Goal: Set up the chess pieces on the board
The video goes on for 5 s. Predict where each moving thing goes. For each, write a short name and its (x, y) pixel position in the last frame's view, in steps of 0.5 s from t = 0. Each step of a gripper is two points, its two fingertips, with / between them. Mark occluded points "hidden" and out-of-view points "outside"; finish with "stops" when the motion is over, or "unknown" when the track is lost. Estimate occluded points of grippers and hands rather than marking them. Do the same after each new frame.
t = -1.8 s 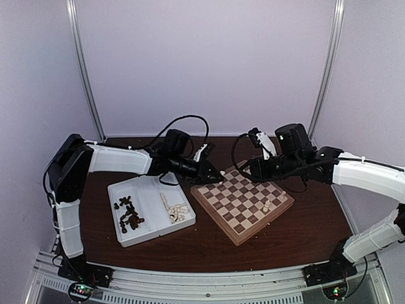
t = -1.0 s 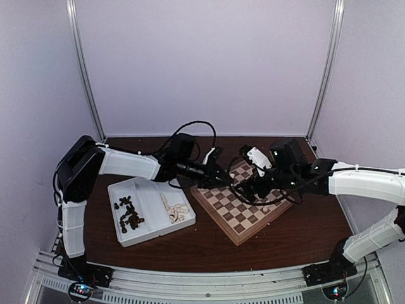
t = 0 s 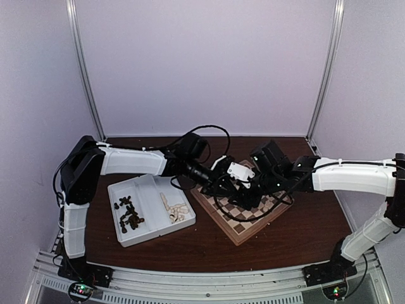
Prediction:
small white chess piece: hidden hidden hidden hidden hidden (223, 166) (219, 165) (216, 165) (215, 174) (221, 200) (228, 205)
robot's left gripper: (235, 196)/(237, 195) (235, 197)/(237, 196) (230, 197)/(236, 193) (204, 165)/(209, 165) (189, 159)/(198, 184) (207, 158)/(214, 184) (214, 156)/(218, 176) (217, 163)/(218, 167) (217, 173)/(218, 177) (222, 202)/(223, 204) (229, 206)/(230, 208)
robot's right gripper: (229, 202)/(237, 186) (230, 199)/(235, 189) (233, 200)/(238, 190) (234, 194)/(241, 186) (223, 178)/(230, 175) (213, 164)/(218, 165) (208, 164)/(212, 167) (207, 164)/(212, 167) (219, 163)/(232, 167) (237, 163)/(254, 162) (246, 171)/(262, 169)

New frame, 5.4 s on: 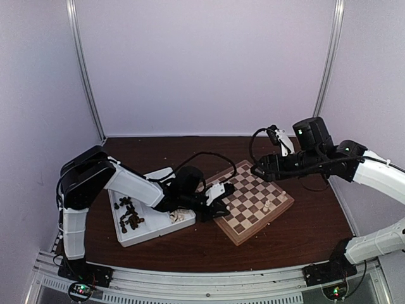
robot's left gripper: (228, 210)/(229, 214) (219, 194)/(224, 209) (183, 169)/(198, 187) (157, 172)/(177, 183) (151, 171)/(172, 182) (151, 173)/(172, 184) (150, 173)/(171, 185) (150, 173)/(171, 185) (152, 173)/(173, 184) (155, 174)/(175, 186) (156, 174)/(176, 185)
robot's right gripper: (251, 171)/(268, 168) (252, 175)/(266, 173) (237, 193)/(250, 188) (224, 201)/(236, 194) (224, 208)/(233, 202) (225, 212)/(230, 208) (224, 207)/(226, 206) (232, 187)/(234, 186) (270, 172)/(272, 171) (278, 190)/(280, 189) (272, 196)/(274, 195)

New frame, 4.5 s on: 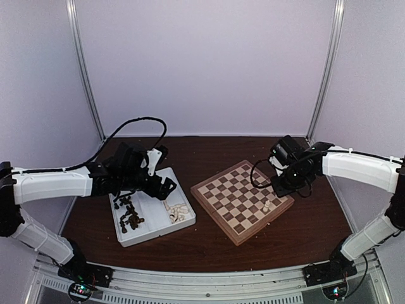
robot's left gripper: (155, 174)/(175, 186) (156, 174)/(176, 185) (156, 174)/(176, 186) (157, 174)/(177, 186) (157, 175)/(177, 186) (158, 174)/(178, 186) (158, 174)/(178, 186) (161, 180)/(178, 190) (168, 191)/(177, 198) (174, 197)/(181, 204) (175, 203)/(179, 207)
robot's right gripper: (277, 191)/(279, 190) (271, 196)/(273, 195) (272, 200)/(274, 199) (271, 200)/(273, 200) (270, 200)/(273, 199) (270, 200)/(274, 199) (270, 195)/(274, 194) (267, 174)/(274, 172) (256, 173)/(262, 172) stops

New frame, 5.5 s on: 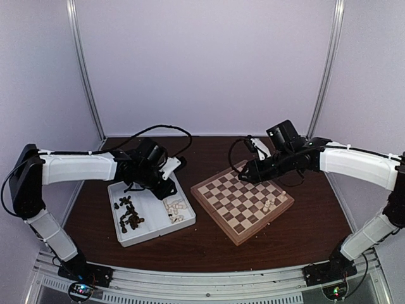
white pawn: (182, 207) (182, 207) (182, 207) (183, 211) (181, 210) (177, 206) (179, 196) (183, 192) stops
robot's left gripper: (173, 190)/(176, 193) (169, 191)/(174, 195) (167, 197)/(173, 203) (171, 200)/(177, 206) (176, 204)/(180, 208) (174, 201)/(175, 203) (177, 193)/(179, 195) stops
robot's right gripper: (238, 178)/(245, 177) (212, 181)/(219, 180) (213, 181)/(220, 180) (214, 182)/(222, 180) (216, 183)/(223, 181) (215, 183)/(222, 181) (197, 186)/(204, 185) (184, 189)/(191, 190) (179, 188)/(185, 190) stops

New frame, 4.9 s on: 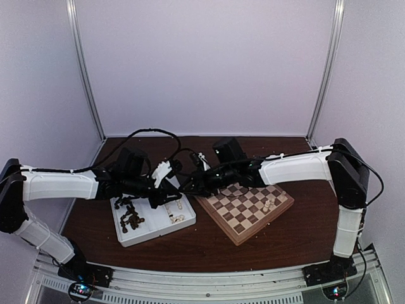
white pawn: (182, 193) hidden hidden hidden hidden hidden hidden hidden hidden hidden (277, 192)
robot's left gripper: (179, 193)/(180, 196) (178, 192)/(181, 197) (171, 196)/(174, 203) (169, 199)/(174, 208) (173, 200)/(174, 202) stops
robot's right gripper: (180, 190)/(184, 192) (182, 192)/(183, 192) (182, 192)/(183, 192) (181, 190)/(182, 191) (180, 190)/(181, 191) (184, 191)/(185, 191) (229, 179)/(230, 179) (273, 177)/(275, 177) (275, 182)/(276, 182) (276, 185)/(277, 185) (276, 189)/(277, 189)

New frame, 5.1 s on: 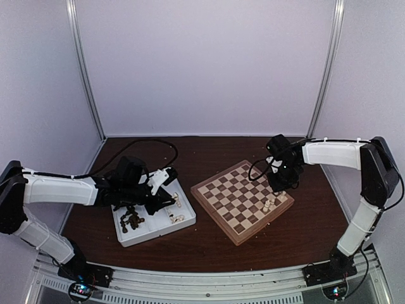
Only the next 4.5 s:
tall white chess piece: (177, 200) (177, 199) (177, 199) (177, 198) (178, 192) (178, 182) stops
robot's left gripper: (173, 200)/(174, 201) (173, 198)/(174, 200) (173, 199)/(174, 200) (173, 199)/(174, 200) (174, 191)/(176, 192) (172, 183)/(173, 183) stops
robot's right gripper: (276, 189)/(277, 189) (276, 190)/(277, 190) (275, 190)/(279, 189) (271, 171)/(277, 169) (215, 181)/(221, 177) (184, 187)/(191, 182) (179, 187)/(185, 183) (179, 188)/(184, 184) stops

